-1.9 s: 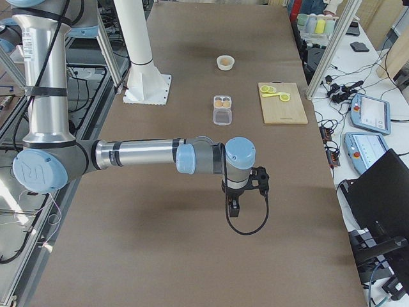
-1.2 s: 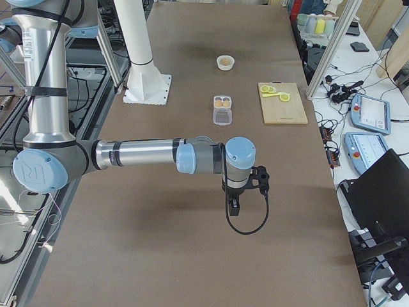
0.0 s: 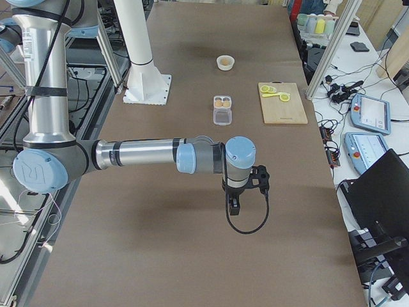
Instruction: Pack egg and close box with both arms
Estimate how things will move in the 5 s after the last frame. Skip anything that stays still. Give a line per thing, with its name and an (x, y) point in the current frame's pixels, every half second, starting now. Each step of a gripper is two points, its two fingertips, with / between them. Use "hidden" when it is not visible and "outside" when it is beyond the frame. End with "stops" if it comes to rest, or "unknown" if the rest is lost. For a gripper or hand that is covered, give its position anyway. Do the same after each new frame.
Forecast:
robot's left gripper: outside outside outside (242, 5)/(244, 10) (238, 19)/(240, 24) (228, 37)/(229, 44) (223, 47)/(223, 53) (222, 52)/(221, 58) (224, 55)/(223, 62) (224, 58)/(223, 64) (224, 60)/(223, 66)
robot's right gripper: (230, 188)/(233, 210) (230, 186)/(233, 209) (230, 183)/(233, 205) (232, 181)/(234, 204) (233, 179)/(235, 201) (232, 177)/(234, 199) stops

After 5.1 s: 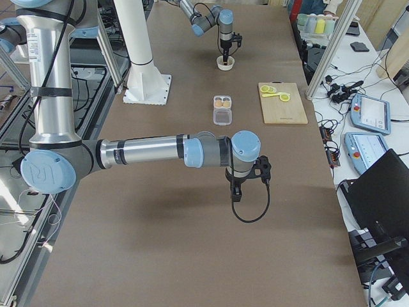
brown egg: (226, 62) (225, 62) (225, 62) (225, 61) (225, 58) (224, 55) (222, 62) (219, 70) (218, 75) (219, 79) (223, 85)
robot's left gripper: (224, 60)/(223, 66) (224, 60)/(223, 66) (223, 60)/(222, 66) (222, 61)/(222, 66) (222, 62)/(222, 66) (222, 57)/(221, 60) (226, 53)/(227, 55) (223, 65)/(225, 67) (215, 77)/(216, 78) (216, 79)/(216, 82) (221, 85)/(221, 88)
robot's right gripper: (231, 175)/(234, 196) (232, 174)/(234, 196) (232, 174)/(234, 195) (237, 167)/(238, 189) (239, 163)/(240, 184) (244, 155)/(245, 176) (251, 142)/(253, 162) (253, 127)/(254, 146) (252, 121)/(251, 140) (251, 118)/(250, 136) (249, 116)/(248, 134)

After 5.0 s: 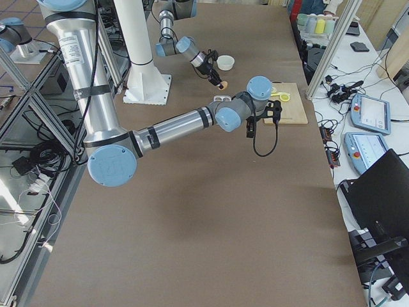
brown egg: (223, 85) (226, 88) (228, 91) (228, 92) (228, 94) (227, 96) (226, 98) (226, 98) hidden hidden hidden
robot's left gripper: (221, 84)/(220, 88) (226, 88)/(227, 91) (227, 91)/(227, 95) (227, 92)/(227, 96) (226, 92)/(226, 96) (226, 92)/(227, 96) (225, 91)/(226, 96) (230, 85)/(232, 90) (234, 82)/(237, 88) (236, 80)/(237, 81) (236, 79)/(236, 79)
robot's right gripper: (249, 116)/(248, 134) (249, 115)/(248, 133) (249, 114)/(248, 132) (249, 113)/(248, 131) (249, 112)/(248, 130) (249, 112)/(248, 130) (249, 112)/(248, 130) (249, 109)/(248, 127) (244, 102)/(243, 118) (236, 102)/(235, 118) (231, 114)/(230, 130)

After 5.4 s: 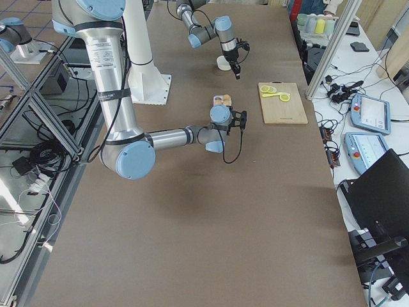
robot's right gripper: (230, 115)/(228, 130) (226, 114)/(224, 127) (224, 115)/(222, 128) (223, 117)/(221, 129) (222, 118)/(221, 127) stops

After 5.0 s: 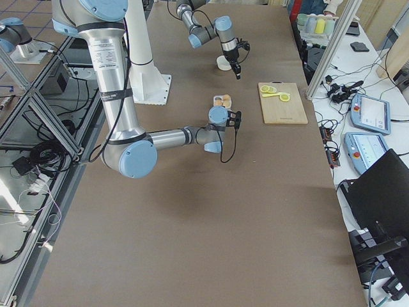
robot's left gripper: (237, 79)/(237, 79) (237, 79)/(237, 79) (237, 79)/(237, 79) (237, 79)/(237, 79) (236, 80)/(236, 80) (231, 87)/(231, 87) (227, 92)/(227, 92) (225, 94)/(225, 94) stops
robot's right gripper: (221, 118)/(221, 124) (221, 119)/(221, 124) (221, 119)/(221, 123) (222, 121)/(222, 121) (222, 120)/(222, 120) (222, 119)/(222, 119) (223, 118)/(223, 118) (223, 117)/(223, 117) (223, 116)/(223, 116) stops

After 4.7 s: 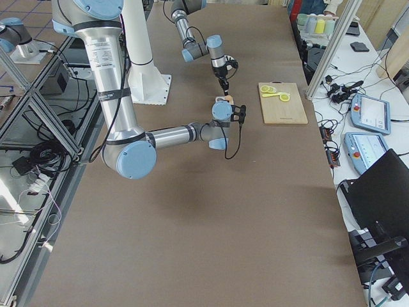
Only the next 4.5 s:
robot's right gripper: (225, 114)/(225, 114) (225, 112)/(225, 112) (225, 110)/(225, 110) (224, 108)/(224, 108) (224, 105)/(224, 105) (224, 99)/(224, 100) (224, 95)/(224, 95) (224, 94)/(224, 94) stops

